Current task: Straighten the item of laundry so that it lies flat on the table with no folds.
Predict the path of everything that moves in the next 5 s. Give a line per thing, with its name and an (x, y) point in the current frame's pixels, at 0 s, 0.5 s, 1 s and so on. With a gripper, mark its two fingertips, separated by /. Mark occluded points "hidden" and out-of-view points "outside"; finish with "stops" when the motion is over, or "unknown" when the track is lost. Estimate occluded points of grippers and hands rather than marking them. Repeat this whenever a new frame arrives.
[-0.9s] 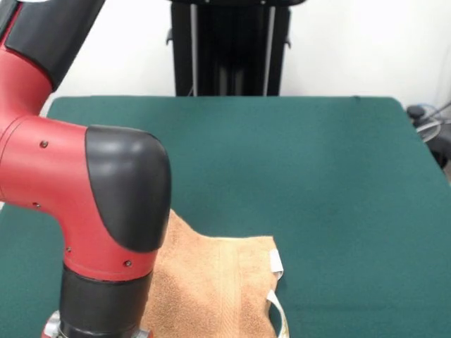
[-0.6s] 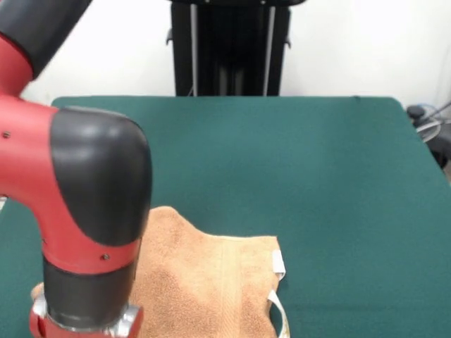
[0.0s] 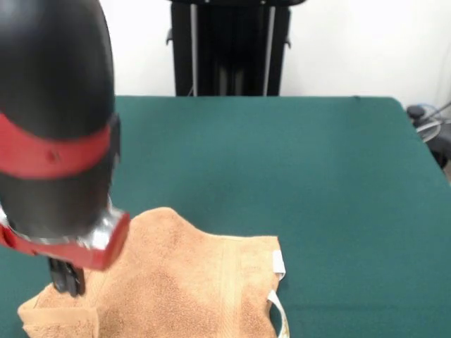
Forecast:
gripper: (72, 295)/(72, 295) (22, 246)/(22, 246) (40, 232)/(40, 232) (66, 249)/(66, 249) (71, 285)/(71, 285) (74, 304)/(74, 304) (100, 284)/(100, 284) (107, 271)/(107, 271) (108, 270)/(108, 270) (109, 265)/(109, 265) (131, 275)/(131, 275)

